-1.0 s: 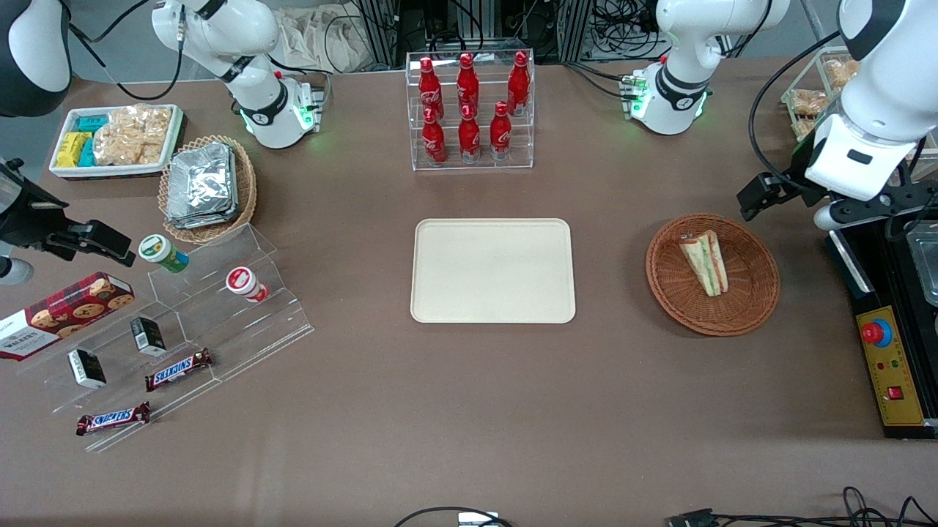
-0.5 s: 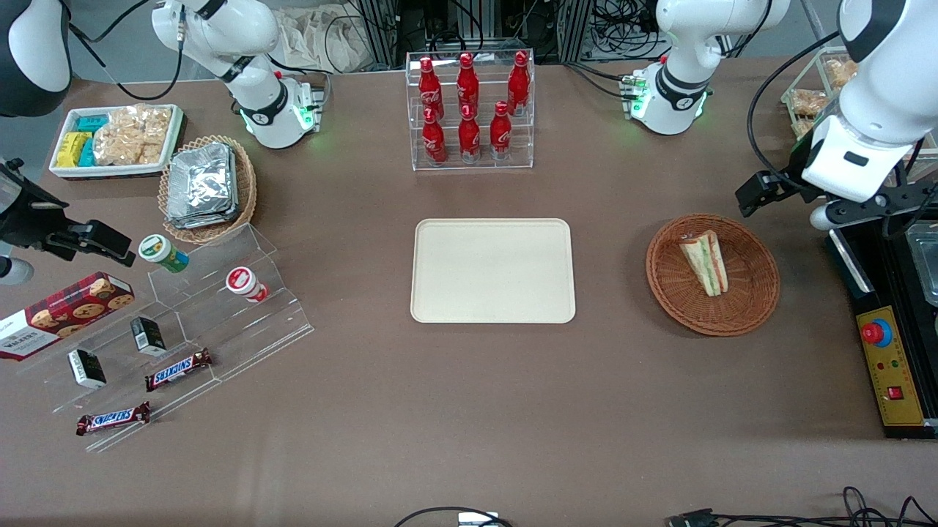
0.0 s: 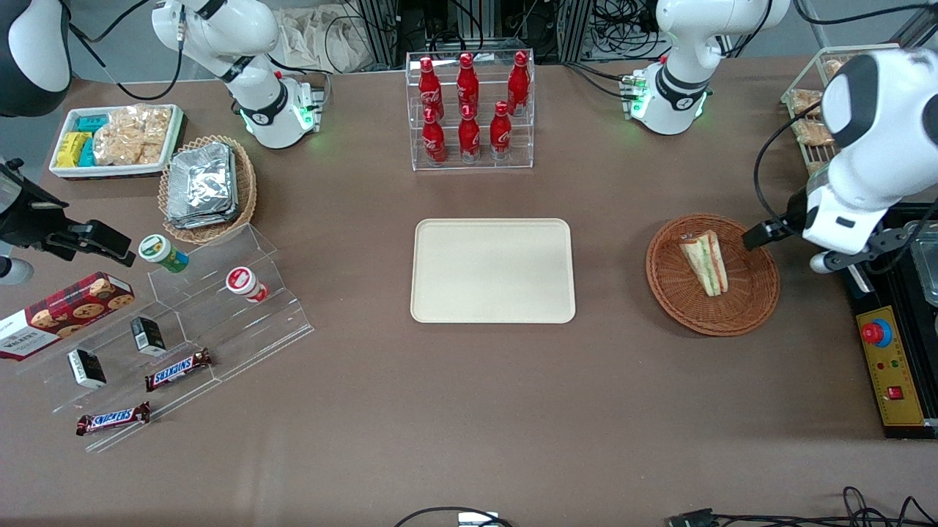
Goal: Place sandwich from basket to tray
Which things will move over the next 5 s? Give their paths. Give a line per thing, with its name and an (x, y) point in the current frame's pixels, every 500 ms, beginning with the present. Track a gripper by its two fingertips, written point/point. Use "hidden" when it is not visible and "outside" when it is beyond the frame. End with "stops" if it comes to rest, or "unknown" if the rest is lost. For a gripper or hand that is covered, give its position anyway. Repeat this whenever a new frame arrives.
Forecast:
wrapped triangular sandwich: (705, 262) (705, 262) (705, 262) (705, 262) (708, 261) (737, 238) (715, 219) (601, 234) (560, 284) (546, 284) (541, 284)
gripper: (748, 246)/(793, 229) (708, 264)/(744, 247) (686, 266)/(720, 251) (688, 266)/(713, 254) (698, 260)/(709, 255) (747, 229)/(755, 226) (715, 210)/(726, 208) (597, 211)/(607, 211) (557, 265)/(565, 265) (540, 277)/(547, 276) (537, 276)/(551, 275)

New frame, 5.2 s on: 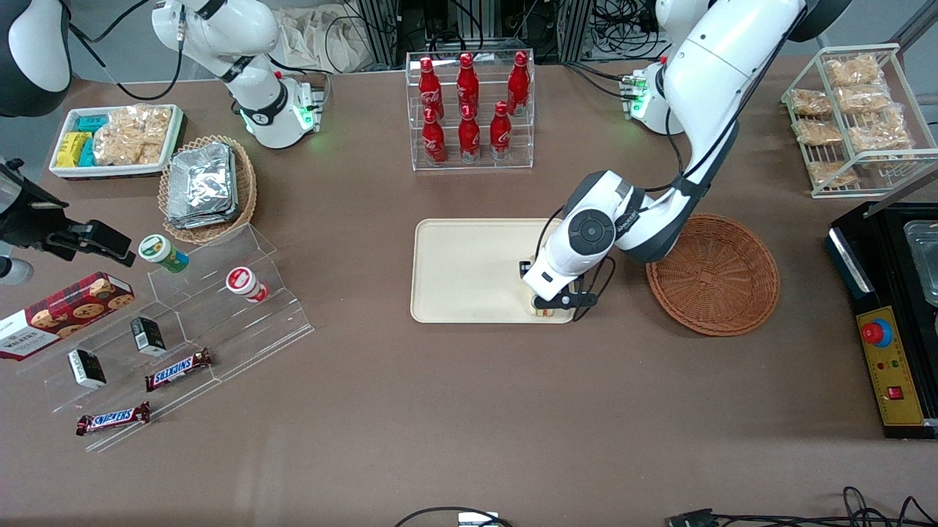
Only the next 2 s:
gripper: (532, 276)/(557, 275) (528, 275)/(566, 272) (567, 254)/(614, 247) (687, 237)/(741, 226) (757, 229)/(811, 217)

